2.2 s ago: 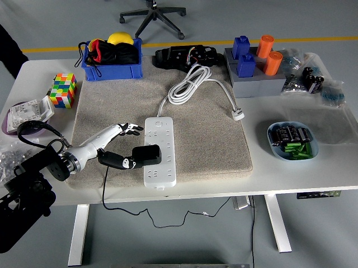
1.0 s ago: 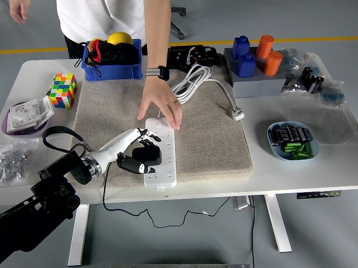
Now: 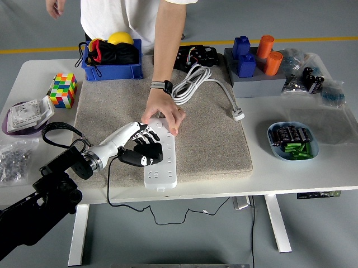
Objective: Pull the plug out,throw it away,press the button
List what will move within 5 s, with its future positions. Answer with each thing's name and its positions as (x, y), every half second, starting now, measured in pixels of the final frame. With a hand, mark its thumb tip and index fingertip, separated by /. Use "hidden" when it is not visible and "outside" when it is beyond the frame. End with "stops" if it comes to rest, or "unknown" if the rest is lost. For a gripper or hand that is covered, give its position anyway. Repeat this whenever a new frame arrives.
black power adapter plug: (148, 153) (144, 140) (126, 123) (123, 126) (118, 132) (116, 134) (116, 135) (116, 135) (116, 135) hidden (116, 135)
black and white robot hand: (157, 161)/(159, 140) (155, 146)/(155, 126) (136, 128)/(134, 109) (132, 130)/(130, 110) (130, 132)/(128, 105) (133, 130)/(129, 98) (145, 125)/(143, 94) (156, 122)/(161, 104) (157, 124)/(166, 123) (157, 126)/(165, 126) (156, 125)/(163, 125)
human hand on the right: (143, 124)/(175, 135) (145, 118)/(174, 133) (158, 112)/(175, 122) stops
human hand on the left: (60, 14)/(55, 18) (64, 19)/(60, 24) (64, 22)/(59, 28) (65, 23)/(61, 29) (66, 24)/(62, 29) (67, 25)/(64, 31) (68, 26)/(65, 32) (69, 26)/(65, 32) (69, 27)/(66, 32) (70, 28)/(66, 33) (70, 29)/(67, 35)

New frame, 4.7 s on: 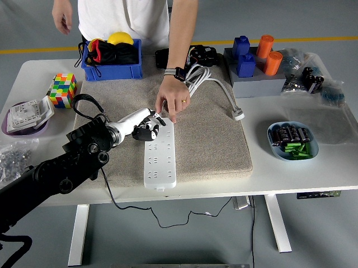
black and white robot hand: (157, 126)/(165, 125) (154, 125)/(162, 125) (154, 126)/(162, 125) (155, 126)/(163, 126) (155, 111)/(163, 111) (137, 85)/(145, 80) (102, 79)/(103, 58) (69, 75)/(57, 54) (60, 73)/(41, 60) (61, 69)/(43, 54) (59, 65)/(40, 50)
human hand on the right: (157, 113)/(174, 122) (157, 113)/(174, 122) (157, 113)/(174, 122) (158, 113)/(174, 122) (157, 113)/(174, 122) (157, 113)/(174, 122) (157, 113)/(174, 122) (154, 75)/(172, 79) (89, 19)/(97, 18) outside outside
human hand on the left: (70, 28)/(67, 34) (70, 30)/(68, 36) (70, 33)/(67, 39) (70, 35)/(68, 41) (70, 36)/(67, 42) (71, 34)/(68, 40) (72, 28)/(70, 33) outside outside outside outside

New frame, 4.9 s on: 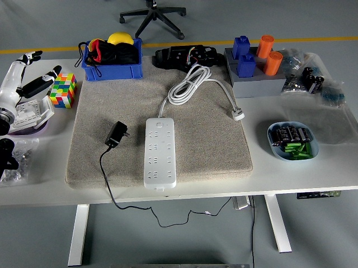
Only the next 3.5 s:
black and white robot hand: (60, 67)/(42, 52) (51, 56)/(34, 42) (53, 61)/(38, 50) (56, 63)/(43, 53) (58, 64)/(45, 55) stops

